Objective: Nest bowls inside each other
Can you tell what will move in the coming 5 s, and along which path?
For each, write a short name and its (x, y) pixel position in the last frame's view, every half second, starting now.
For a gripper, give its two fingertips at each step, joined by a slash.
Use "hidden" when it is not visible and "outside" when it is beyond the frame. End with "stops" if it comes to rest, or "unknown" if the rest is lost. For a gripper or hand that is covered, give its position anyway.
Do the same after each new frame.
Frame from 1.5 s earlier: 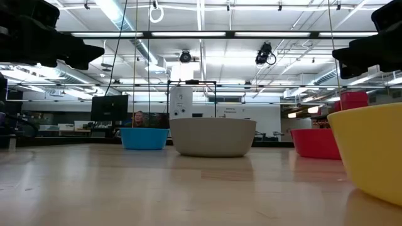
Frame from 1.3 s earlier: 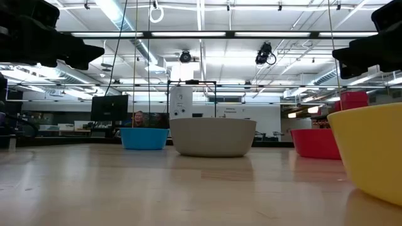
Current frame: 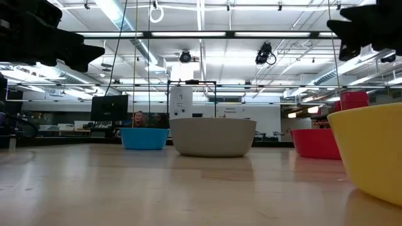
red bowl: (324, 144) (324, 144) (324, 144) (324, 144) (324, 144) (299, 111) (273, 79) (245, 96) (216, 125) hidden hidden
robot's left gripper: (104, 51)/(85, 41) (109, 55)/(96, 43) (109, 56)/(96, 44) (109, 60)/(95, 49) (109, 60)/(95, 49) (108, 60)/(95, 50) (108, 61)/(95, 50) (108, 61)/(95, 50) (108, 61)/(93, 50) (108, 61)/(95, 51) (111, 71)/(98, 64)
robot's right gripper: (339, 11)/(326, 23) outside/(332, 11) (329, 43)/(319, 56) (320, 108)/(319, 119) (323, 132)/(323, 135) (325, 144)/(325, 144) (282, 95)/(282, 95) (230, 108)/(230, 108) (213, 114)/(216, 117) (177, 94)/(183, 100) (151, 115)/(156, 119)

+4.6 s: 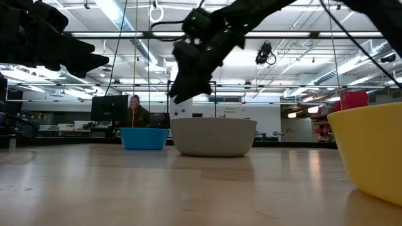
beige bowl: (214, 137) (214, 137) (214, 137) (214, 137) (214, 137) (214, 137) (214, 137) (214, 137) (214, 137) (216, 137) (225, 137)
blue bowl: (144, 139) (144, 139) (145, 139) (159, 119) (184, 89) (199, 93) (201, 98) (205, 99) (213, 107) (220, 122) (225, 129)
robot's left gripper: (108, 62)/(95, 52) (111, 72)/(99, 65) stops
robot's right gripper: (168, 97)/(174, 103) (149, 117)/(154, 120) (142, 135)/(147, 136) (156, 129)/(156, 128) (182, 83)/(183, 83) (194, 94)/(195, 94) (186, 86)/(186, 86) (200, 100)/(200, 100) (200, 96)/(200, 96) (208, 116)/(208, 117) (218, 125)/(219, 126)

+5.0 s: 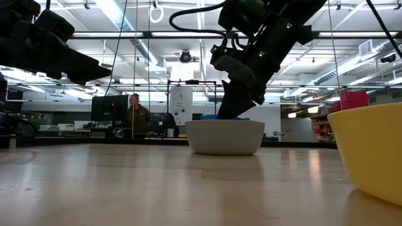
yellow bowl: (391, 153) (391, 153) (391, 153) (391, 153) (392, 152) (396, 149) (398, 149) (398, 151) (396, 149) (362, 134) (229, 115)
robot's right gripper: (218, 125)/(219, 125) (225, 128)/(231, 128) (232, 104)/(237, 107) (322, 64)/(320, 81) outside outside outside outside outside (351, 137)/(351, 137) (235, 95)/(235, 95)

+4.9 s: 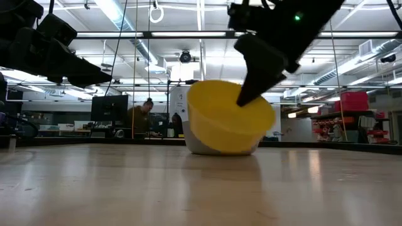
yellow bowl: (231, 116) (222, 111) (224, 112) (231, 119) (228, 121) (226, 123) (226, 126) (226, 129) stops
robot's left gripper: (111, 79)/(101, 73) (111, 79)/(101, 73) (111, 79)/(100, 73) (111, 79)/(100, 73) (111, 79)/(100, 73) (111, 80)/(100, 72) (111, 80)/(100, 72) (111, 80)/(99, 72) (111, 80)/(100, 73) (107, 88)/(93, 78) (68, 92)/(32, 67)
robot's right gripper: (241, 103)/(241, 103) (223, 89)/(223, 89) (242, 117)/(242, 117) (239, 117)/(240, 117) (233, 113)/(239, 114) (230, 119)/(236, 119) (224, 96)/(230, 95) (226, 112)/(226, 112) (197, 92)/(197, 92) (221, 72)/(224, 73) (304, 76)/(306, 78)

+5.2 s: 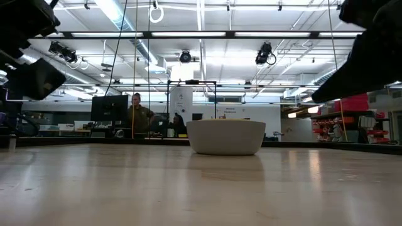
purple bowl: hidden hidden (138, 53) (169, 75) (207, 102) (220, 117) (223, 124) (226, 127) stops
robot's left gripper: (47, 92)/outside (21, 135)/outside (122, 79)/(122, 79) (201, 52)/(201, 52) (226, 94)/(226, 94) (218, 105)/(218, 105) (224, 122)/(224, 122) (227, 114)/(229, 111) (226, 62)/(223, 47) outside (81, 35)/(29, 3)
robot's right gripper: (312, 95)/(313, 97) (316, 98)/(316, 101) (327, 97)/(325, 100) (327, 98)/(326, 101) (337, 103)/(334, 105) (339, 104)/(336, 106) (340, 105)/(337, 107) (340, 105)/(337, 107) (335, 98)/(332, 100) outside outside

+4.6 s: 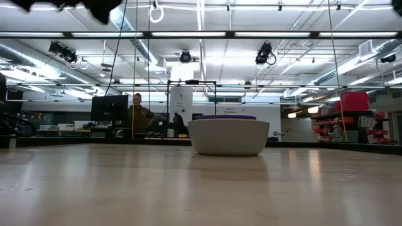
robot's left gripper: outside (88, 48)/(45, 20) (78, 41)/(29, 14) (80, 39)/(34, 14) (89, 30)/(52, 3) (93, 44)/(63, 21) (100, 58)/(79, 41) (113, 50)/(105, 34) (114, 58)/(107, 47) (111, 60)/(98, 45) (112, 58)/(99, 45)
robot's right gripper: outside outside outside (350, 15)/(337, 25) outside (372, 28)/(356, 37) (313, 65)/(311, 68) (305, 74)/(304, 76) (305, 74)/(304, 77) (305, 77)/(304, 79) (305, 78)/(304, 81)

